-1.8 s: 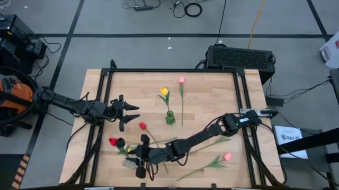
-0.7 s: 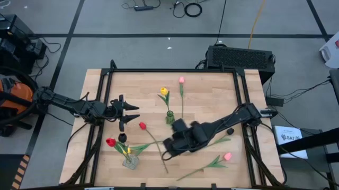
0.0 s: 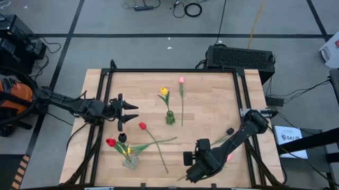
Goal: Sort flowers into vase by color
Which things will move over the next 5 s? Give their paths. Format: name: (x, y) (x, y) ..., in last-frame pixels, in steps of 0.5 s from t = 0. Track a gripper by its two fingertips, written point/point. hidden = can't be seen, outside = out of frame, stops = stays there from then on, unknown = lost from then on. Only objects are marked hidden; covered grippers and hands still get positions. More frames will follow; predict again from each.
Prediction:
red tulip with bare stem: (154, 142) (154, 142) (154, 142) (154, 142) (154, 142) (154, 142) (154, 142) (154, 141) (151, 135) (149, 128) (148, 121)
robot's left gripper: (138, 108)/(139, 115) (138, 110)/(139, 116) (142, 102)/(146, 106) (141, 108)/(147, 110) (142, 113)/(148, 113) (139, 121)/(145, 119) (142, 128)/(148, 127) (145, 132)/(151, 131) (142, 126)/(148, 125) (137, 114)/(143, 113) (141, 116)/(147, 114)
robot's right gripper: (200, 155)/(201, 155) (202, 141)/(202, 141) (211, 120)/(211, 120) (212, 108)/(212, 108) (211, 104)/(211, 104) (211, 104)/(211, 104) (211, 104)/(211, 104) (211, 104)/(211, 104) (211, 105)/(211, 105) (211, 107)/(211, 107) (212, 108)/(212, 108)

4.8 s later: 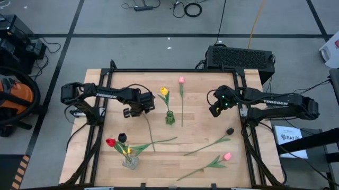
red tulip with bare stem: (148, 121) (148, 121) (146, 121) (144, 115) (138, 104) (128, 94) (120, 87) (103, 79) (87, 82) (100, 98) (120, 113)
robot's left gripper: (140, 115)/(146, 113) (141, 116)/(146, 115) (144, 114)/(144, 114) (143, 110)/(144, 109) (136, 95)/(137, 95) (133, 91)/(133, 92) (122, 84)/(122, 84) (106, 78)/(106, 78) (89, 79)/(89, 79) (102, 99)/(102, 99) (125, 117)/(125, 117)
robot's right gripper: (212, 108)/(212, 108) (212, 108)/(212, 108) (212, 108)/(212, 108) (212, 108)/(212, 108) (212, 108)/(212, 108) (212, 108)/(212, 108) (210, 113)/(210, 113) (210, 117)/(210, 117) (202, 122)/(202, 122) stops

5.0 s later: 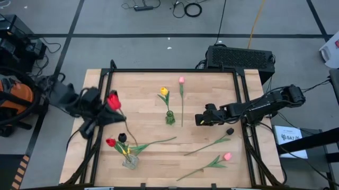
red tulip with bare stem: (122, 115) (111, 146) (110, 156) (114, 156) (118, 155) (119, 157) (117, 160) (115, 163) (116, 166) (116, 170) (117, 174)
robot's left gripper: (125, 119)/(125, 119) (110, 153)/(110, 153) (117, 158)/(117, 158) (120, 158)/(120, 158) (122, 158)/(122, 158) (123, 158)/(122, 159) (123, 159)/(122, 163) (120, 157)/(117, 166) (123, 165)/(120, 172) (116, 158)/(113, 164) (107, 151)/(103, 157)

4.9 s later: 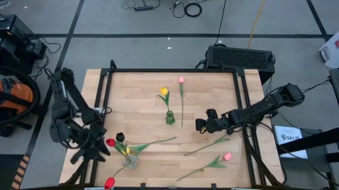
robot's left gripper: (110, 156)/(105, 162) (109, 129)/(106, 135) (117, 105)/(117, 112) (139, 101)/(140, 107) (144, 94)/(145, 100) (145, 94)/(146, 100) (153, 100)/(153, 106) (159, 103)/(160, 109) (158, 102)/(159, 108) (156, 104)/(157, 110) (145, 100)/(146, 106)

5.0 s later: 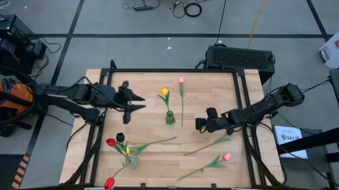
pink tulip with leaves: (210, 165) (210, 165) (210, 165) (210, 165) (210, 165) (210, 165) (209, 165) (205, 161) (197, 150) (189, 128) (190, 107)
dark purple tulip: (215, 142) (215, 142) (215, 142) (215, 142) (215, 142) (215, 142) (215, 142) (214, 141) (210, 133) (208, 131) (208, 130)
robot's left gripper: (145, 100)/(146, 106) (134, 98)/(135, 103) (127, 97)/(127, 103) (125, 104)/(124, 110) stops
robot's right gripper: (198, 125)/(198, 125) (196, 121)/(196, 121) (196, 127)/(196, 127) (197, 163)/(198, 163) (205, 170)/(210, 171) (197, 169)/(202, 170) (194, 172)/(199, 173) (194, 172)/(196, 172) (195, 167)/(195, 167) (184, 144)/(184, 144) (184, 125)/(184, 125)

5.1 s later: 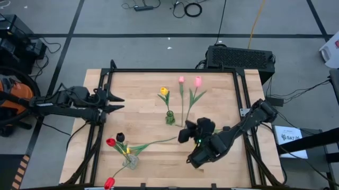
pink tulip with leaves: (191, 103) (204, 87) (194, 91) (189, 94) (182, 96) (174, 97) (172, 98) (178, 105) (178, 106) (177, 106) (180, 109)
robot's left gripper: (125, 101)/(124, 106) (126, 97)/(126, 102) (129, 96)/(129, 101) (131, 96)/(131, 101) stops
robot's right gripper: (187, 120)/(187, 120) (195, 100)/(195, 100) (199, 105)/(199, 105) (186, 107)/(186, 107) (174, 108)/(174, 108) (170, 105)/(170, 105) (171, 108)/(171, 108) (171, 110)/(172, 107) (173, 110)/(174, 106) (180, 108)/(181, 105) (202, 104)/(203, 101)

